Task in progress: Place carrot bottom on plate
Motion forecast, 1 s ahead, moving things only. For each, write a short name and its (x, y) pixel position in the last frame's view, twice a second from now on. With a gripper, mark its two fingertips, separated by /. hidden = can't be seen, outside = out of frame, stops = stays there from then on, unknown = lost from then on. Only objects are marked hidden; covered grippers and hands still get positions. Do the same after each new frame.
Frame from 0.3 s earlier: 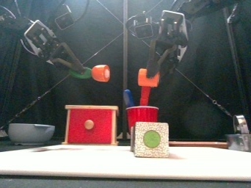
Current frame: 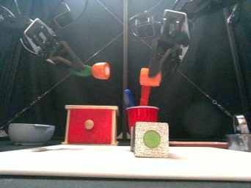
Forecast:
orange cylindrical carrot piece: (150, 77) (182, 86) (201, 127)
right gripper: (152, 77)/(157, 80) (184, 86)/(187, 88) (200, 129)/(202, 127)

